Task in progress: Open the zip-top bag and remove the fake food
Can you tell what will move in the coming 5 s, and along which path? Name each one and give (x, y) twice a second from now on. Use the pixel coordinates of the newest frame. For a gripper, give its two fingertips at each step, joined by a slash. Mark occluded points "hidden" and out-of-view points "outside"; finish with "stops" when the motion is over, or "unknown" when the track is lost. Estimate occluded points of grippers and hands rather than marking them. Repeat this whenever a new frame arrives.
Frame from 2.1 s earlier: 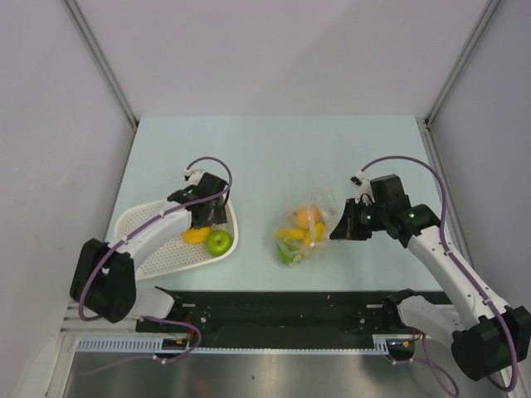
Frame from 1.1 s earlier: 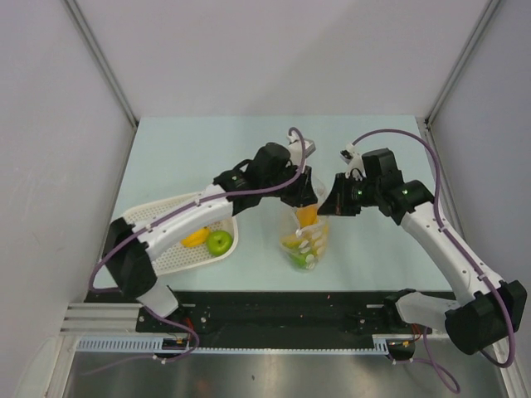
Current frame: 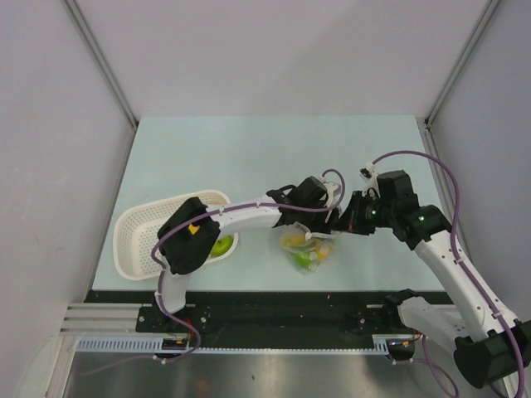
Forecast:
oblong yellow fake fruit: (322, 250) (320, 250) (314, 237) (327, 234) (268, 203) (209, 184) (178, 232) (178, 261) stops
fake banana: (297, 240) (297, 239) (296, 247) (302, 253) (303, 252) (303, 251) (302, 250) (303, 250) (303, 249) (305, 248) (316, 246)
fake peach: hidden hidden (302, 235) (302, 235) (302, 232) (301, 230) (299, 230) (299, 229) (299, 228) (300, 227) (313, 225)
bumpy green fake fruit: (304, 258) (303, 256) (301, 263) (310, 268) (310, 268) (309, 268) (308, 268) (309, 267) (309, 267) (311, 267) (325, 265)
robot's left gripper: (318, 233)/(333, 240) (323, 234)/(330, 238) (312, 225)/(321, 230) (326, 229)/(333, 236) (316, 203)/(324, 209) (200, 181)/(212, 178) (163, 229)/(173, 223) (162, 266)/(184, 246) (216, 215)/(236, 204) (321, 202)/(334, 206) (316, 225)/(320, 227)
robot's right gripper: (333, 227)/(333, 227) (336, 233)/(336, 233) (339, 226)/(339, 226) (342, 227)/(342, 227) (343, 238)/(343, 238) (340, 239)/(340, 239) (338, 235)/(338, 235) (336, 230)/(336, 230) (335, 230)/(335, 230) (333, 224)/(333, 224) (334, 219)/(334, 219)

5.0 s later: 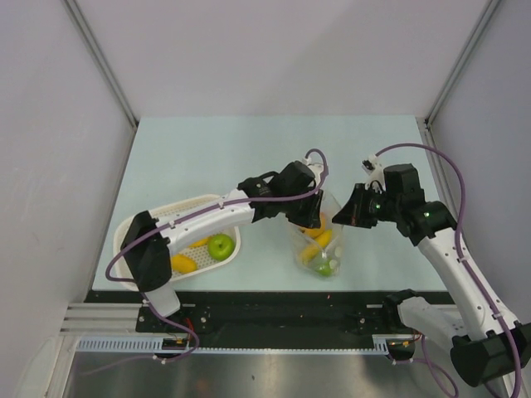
clear zip-top bag: (318, 235) (319, 241) (318, 245) (318, 246) (334, 237) (335, 226) (332, 223) (331, 224) (330, 225) (329, 226) (325, 226)
oblong yellow fake fruit: (178, 262) (178, 262) (178, 262) (178, 262) hidden (178, 262) (178, 262) (178, 262) (176, 264) (171, 269) (169, 270)
fake banana: (315, 246) (317, 248) (318, 249) (319, 248) (329, 236) (330, 229) (307, 247) (242, 210) (183, 228) (179, 244) (180, 248)
fake peach: (313, 225) (313, 230) hidden hidden hidden (335, 206) (329, 216) (328, 222) stops
bumpy green fake fruit: (324, 265) (329, 265) (328, 265) (330, 263) (327, 246) hidden (341, 227) (342, 229) stops
yellow fake bell pepper: (195, 235) (195, 235) (195, 235) (195, 235) (195, 235) (195, 235) (195, 235) (195, 235) (194, 232) (191, 223) (190, 221)
robot's left gripper: (315, 224)/(320, 226) (316, 244)/(321, 246) (302, 253)/(314, 260) (301, 258)/(309, 263) (318, 246)/(327, 251) (321, 239)/(330, 242) (286, 271)/(295, 274) (241, 228)/(252, 228) (186, 243)/(194, 236) (178, 254)/(196, 232) (219, 230)/(236, 217)
robot's right gripper: (334, 219)/(334, 219) (335, 224)/(335, 224) (335, 230)/(335, 230) (336, 233)/(336, 233) (337, 240)/(337, 240) (341, 237)/(341, 237) (347, 224)/(347, 224) (347, 227)/(347, 227) (343, 230)/(343, 230) stops

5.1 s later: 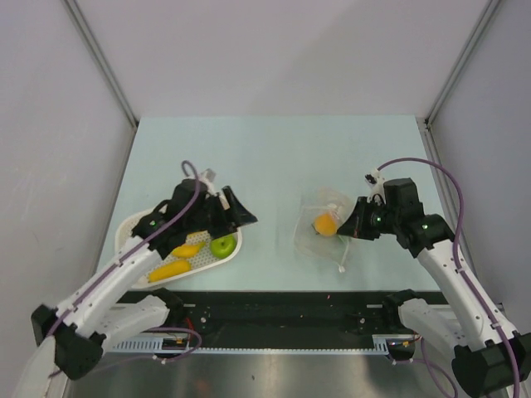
clear zip-top bag: (324, 226) (331, 229) (334, 228) (321, 242) (315, 249) (313, 249) (312, 249) (310, 233) (310, 232) (311, 225) (314, 213)
fake peach: (326, 225) (324, 230) (326, 229) (315, 244) (305, 247) (306, 248) (299, 243) (318, 231) (316, 240) (327, 227) (332, 213)
bumpy green fake fruit: (345, 231) (348, 242) (345, 243) (331, 264) (316, 271) (314, 271) (311, 270) (295, 245) (293, 250) (297, 239) (302, 223)
robot's left gripper: (238, 228)/(256, 219) (317, 225)/(324, 227) (316, 228)/(323, 231) (306, 233)/(314, 236) (303, 234)/(321, 243) (299, 236)/(319, 246) (296, 234)/(311, 243) (308, 219)/(324, 228) (306, 232)/(320, 242) (323, 221)/(334, 221) (337, 205)/(344, 203)
robot's right gripper: (338, 231)/(338, 231) (330, 222)/(330, 222) (335, 218)/(335, 218) (323, 223)/(323, 223) (329, 233)/(329, 233) (330, 233)/(330, 233) (331, 234)/(331, 234) (335, 236)/(335, 236) (342, 230)/(342, 230) stops

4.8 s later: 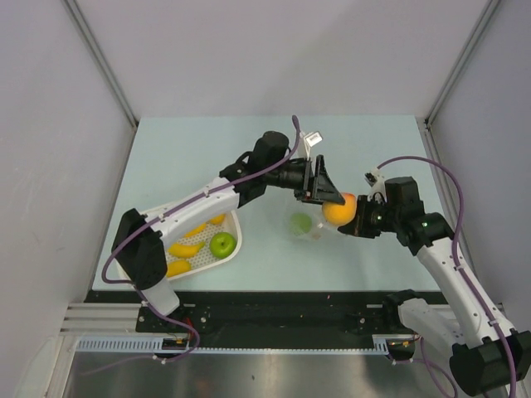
clear zip-top bag: (312, 216) (320, 207) (327, 206) (329, 215) (328, 218) (320, 215) (314, 213) (305, 220) (310, 234) (315, 241) (303, 241)
fake peach: (339, 209) (315, 223) (260, 225) (193, 237) (194, 240) stops
bumpy green fake fruit: (300, 224) (307, 222) (312, 227) (315, 236) (316, 240) (312, 238) (311, 239) (305, 246) (315, 258) (323, 263) (311, 264)
robot's left gripper: (333, 202)/(343, 201) (322, 224)/(325, 224) (251, 217)/(266, 218) (180, 235)/(200, 229) (184, 239)/(203, 230) (195, 232)/(217, 219) (291, 184)/(302, 183) (310, 205)/(310, 205) (303, 219)/(303, 219) (304, 231)/(308, 231) (296, 218)/(300, 218)
robot's right gripper: (339, 229)/(339, 229) (348, 224)/(348, 224) (351, 222)/(351, 222) (353, 227)/(353, 227) (354, 231)/(354, 231) (346, 230)/(346, 230) (331, 220)/(331, 220) (316, 222)/(316, 222) (311, 222)/(311, 222) (314, 234)/(314, 234) (296, 228)/(296, 228)

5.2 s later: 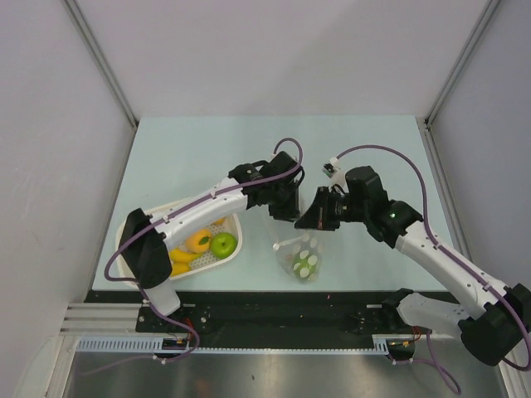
clear zip-top bag: (298, 240) (299, 244) (302, 250) (304, 255) (305, 253) (302, 254) (297, 262) (294, 270) (296, 264) (294, 259) (293, 255)
bumpy green fake fruit: (304, 265) (299, 265) (304, 273) (305, 277) (300, 272) (292, 266) (288, 274) (282, 275) (291, 259) (303, 227) (298, 206)
robot's left gripper: (295, 220)/(299, 220) (296, 238)/(309, 238) (292, 253)/(308, 255) (294, 267)/(312, 271) (296, 255)/(306, 258) (298, 247)/(301, 248) (284, 257)/(301, 265) (276, 271)/(296, 280) (287, 255)/(303, 263) (303, 223)/(320, 230) (303, 194)/(316, 198)
robot's right gripper: (295, 225)/(295, 225) (311, 233)/(311, 233) (315, 236)/(315, 236) (318, 245)/(318, 245) (321, 247)/(321, 247) (323, 248)/(323, 248) (324, 246)/(324, 246) (325, 246)/(325, 246) (325, 246)/(325, 246) (325, 246)/(325, 246) (325, 241)/(325, 241)

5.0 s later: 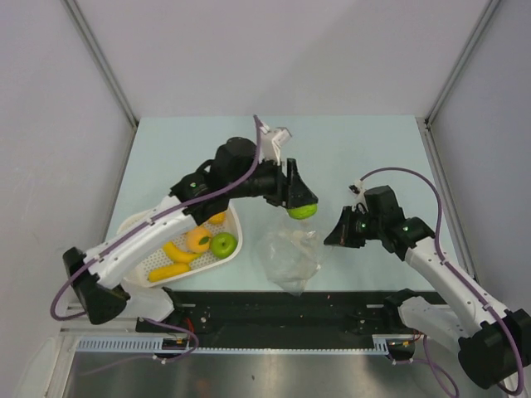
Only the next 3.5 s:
clear zip-top bag: (292, 257) (313, 218) (325, 199) (312, 192) (335, 183) (326, 185) (312, 189) (288, 203)
bumpy green fake fruit: (302, 207) (219, 206) (178, 238) (177, 238) (177, 238) (177, 238) (177, 238) hidden
robot's left gripper: (303, 194)/(316, 198) (196, 214)/(212, 207) (166, 240)/(181, 230) (163, 241)/(186, 226) (185, 214)/(213, 202) (251, 211)/(277, 212) (272, 226)/(295, 229) (267, 234)/(280, 235)
robot's right gripper: (325, 241)/(325, 241) (343, 202)/(343, 202) (349, 192)/(349, 192) (328, 179)/(335, 181) (361, 155)/(383, 159) (358, 165)/(388, 164) (352, 214)/(383, 219) (330, 231)/(352, 240)

